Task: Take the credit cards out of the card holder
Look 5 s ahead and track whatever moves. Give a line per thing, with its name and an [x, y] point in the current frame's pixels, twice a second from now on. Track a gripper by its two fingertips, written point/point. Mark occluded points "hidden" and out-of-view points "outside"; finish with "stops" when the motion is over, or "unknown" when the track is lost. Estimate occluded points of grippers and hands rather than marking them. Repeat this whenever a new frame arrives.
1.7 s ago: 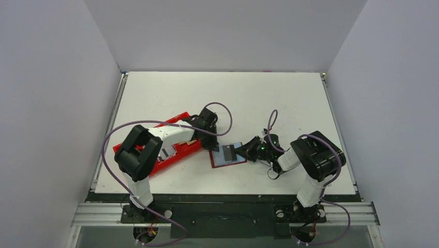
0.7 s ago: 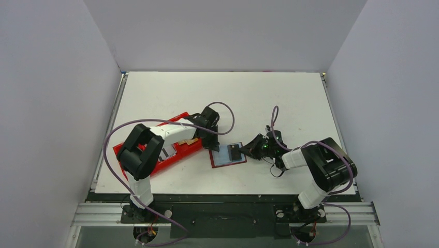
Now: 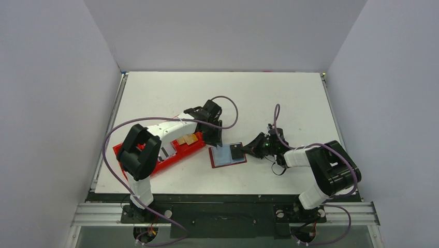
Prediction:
black credit card: [237, 151] [236, 149] [235, 145] [234, 140] [233, 137] [223, 134] [194, 131] [149, 142] [135, 157] [135, 162] [136, 162]
robot's left gripper: [218, 146]/[221, 145] [220, 144]/[226, 143] [222, 148]/[228, 146] [227, 144]/[233, 141] [232, 136]/[233, 135] [229, 136]/[229, 136] [194, 126]/[194, 126] [148, 142]/[148, 142] [136, 155]/[136, 155] [134, 157]/[139, 153] [139, 147]/[148, 141]
robot's right gripper: [242, 149]/[242, 149] [241, 145]/[241, 145] [240, 141]/[240, 141] [239, 136]/[239, 136] [238, 134]/[238, 134] [240, 131]/[246, 139] [244, 133]/[254, 141] [246, 135]/[256, 141] [245, 137]/[257, 143] [245, 138]/[256, 143] [241, 141]/[253, 145]

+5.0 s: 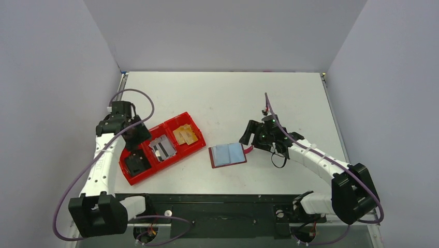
robot's left gripper: [140, 146]/[149, 140] [178, 138]/[188, 135] [188, 136]/[198, 133] [190, 138]/[199, 135] [190, 140]/[200, 137] [196, 145]/[205, 142] [209, 150]/[216, 148] [215, 152]/[220, 151] [215, 154]/[220, 153] [216, 155]/[221, 155] [218, 155]/[221, 155]
robot's right gripper: [240, 141]/[252, 145] [224, 150]/[238, 150] [216, 154]/[230, 154] [218, 155]/[230, 155] [220, 156]/[226, 156] [224, 155]/[225, 155] [223, 155]/[223, 155] stops

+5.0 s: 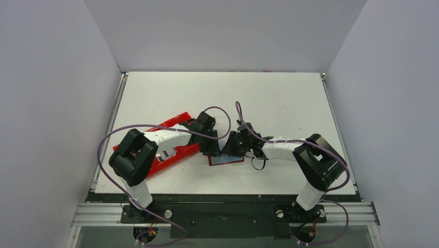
robot's left gripper: [218, 156]/[221, 155] [220, 154]/[223, 154] [224, 153]/[227, 153] [230, 150]/[236, 149] [235, 150]/[244, 149] [230, 149]/[240, 148] [206, 148]/[215, 146] [202, 150]/[210, 148] [206, 151]/[212, 150] [215, 153]/[217, 153] [218, 154]/[218, 154]
robot's right gripper: [222, 153]/[224, 153] [227, 151]/[232, 153] [231, 148]/[237, 150] [236, 145]/[242, 147] [243, 141]/[249, 143] [248, 139]/[255, 142] [225, 145]/[230, 146] [220, 153]/[224, 153] [222, 152]/[227, 153] [226, 152]/[230, 153] [228, 153]/[231, 154]

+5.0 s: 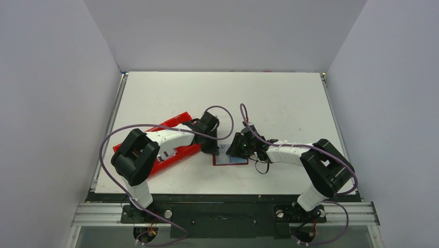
robot's right gripper: [228, 153]/[231, 154] [228, 152]/[231, 153] [233, 151]/[235, 152] [232, 151]/[233, 152] [233, 151]/[233, 151] [234, 150]/[235, 151] [234, 151]/[235, 151] [235, 151]/[235, 151] [237, 152]/[237, 152] [239, 153]/[239, 153] [242, 152]/[242, 152]

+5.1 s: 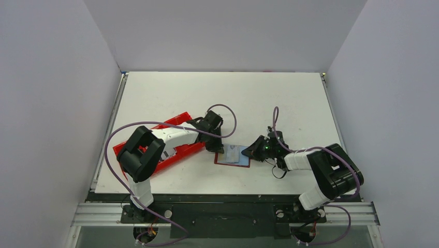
silver credit card: [233, 154] [232, 153] [232, 153] [232, 153] [233, 154] [235, 154] [235, 154] [238, 154] [241, 154] [245, 152] [247, 146]

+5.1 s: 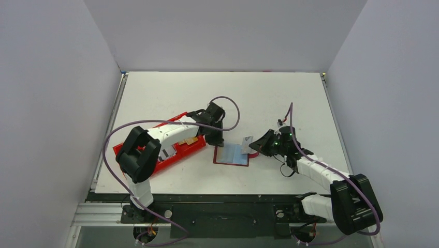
silver credit card: [248, 145] [242, 135] [228, 128] [219, 128] [218, 129] [195, 132] [174, 138] [162, 146] [161, 149] stops
robot's left gripper: [222, 145]/[223, 145] [214, 130]/[221, 129] [214, 132]/[220, 130] [218, 130]/[220, 129] [219, 129]/[219, 129] [197, 130]/[197, 130] [163, 139]/[163, 139] [157, 147]/[157, 147] [157, 151]/[158, 150] [155, 146]/[163, 143] [163, 136]/[173, 132]
robot's right gripper: [250, 145]/[250, 145] [247, 135]/[247, 135] [229, 129]/[229, 129] [223, 129]/[223, 129] [222, 128]/[226, 132] [234, 127]/[243, 132] [240, 132]/[252, 137] [242, 133]/[254, 137] [243, 135]/[255, 140] [243, 138]/[256, 142] [231, 140]/[242, 142]

